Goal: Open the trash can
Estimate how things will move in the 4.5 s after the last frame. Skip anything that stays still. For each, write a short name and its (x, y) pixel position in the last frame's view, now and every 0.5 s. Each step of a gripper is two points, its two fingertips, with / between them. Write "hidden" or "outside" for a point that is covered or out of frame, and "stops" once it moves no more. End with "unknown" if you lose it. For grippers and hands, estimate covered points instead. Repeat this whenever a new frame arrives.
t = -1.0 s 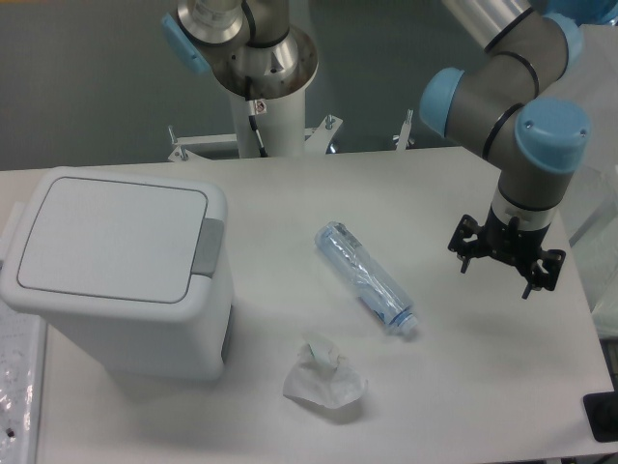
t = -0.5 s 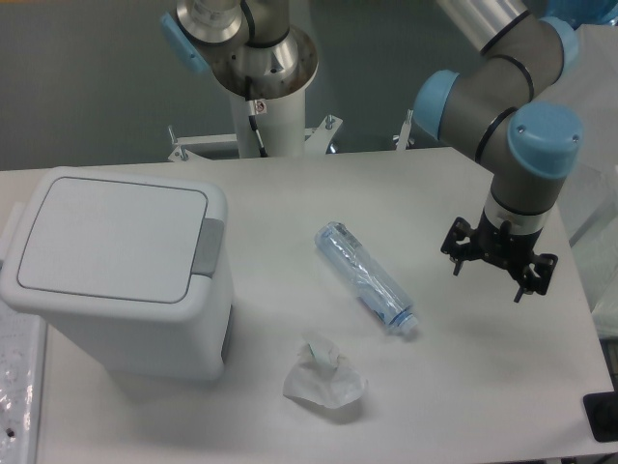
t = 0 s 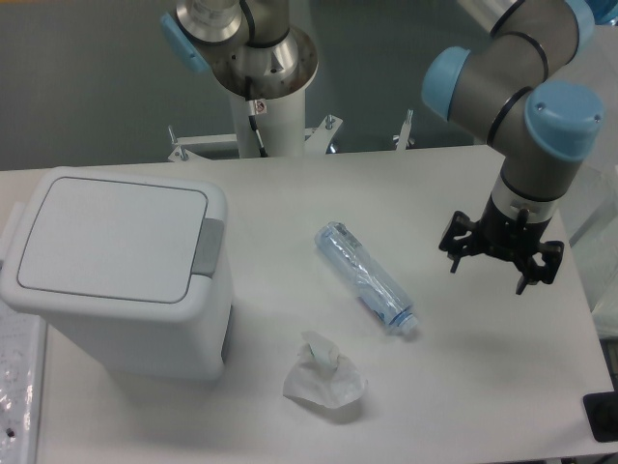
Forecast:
white trash can lid: (113, 240) (113, 240) (113, 240) (113, 240) (113, 240) (113, 240) (89, 225) (40, 196) (32, 194) (27, 192)
gripper: (524, 283)/(463, 265) (484, 285)/(419, 275) (414, 295)/(348, 287) (322, 288)/(252, 272) (296, 262)/(228, 246) (291, 266)/(224, 250) (290, 270)/(223, 253) (291, 269)/(223, 253) (324, 287)/(252, 274) (442, 293)/(374, 286)

